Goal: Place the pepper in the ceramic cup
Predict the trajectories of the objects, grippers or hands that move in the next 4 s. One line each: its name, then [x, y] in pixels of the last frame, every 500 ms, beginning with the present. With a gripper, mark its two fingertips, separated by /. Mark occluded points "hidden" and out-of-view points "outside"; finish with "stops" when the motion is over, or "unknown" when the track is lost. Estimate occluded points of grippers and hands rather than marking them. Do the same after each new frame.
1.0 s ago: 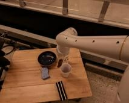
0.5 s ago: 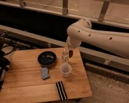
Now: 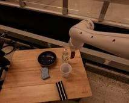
dark red pepper: [73, 55] [69, 59] [67, 63] [66, 66] [65, 67] [66, 68] [66, 68] [65, 68] [64, 68]
robot's right gripper: [72, 51]/[73, 51] [69, 54]/[69, 54] [67, 57]/[68, 57] [66, 60]/[67, 60] [66, 62]/[67, 62] [65, 63]/[66, 63] [64, 64]/[65, 64] [62, 65]/[67, 64] [60, 66]/[68, 64]

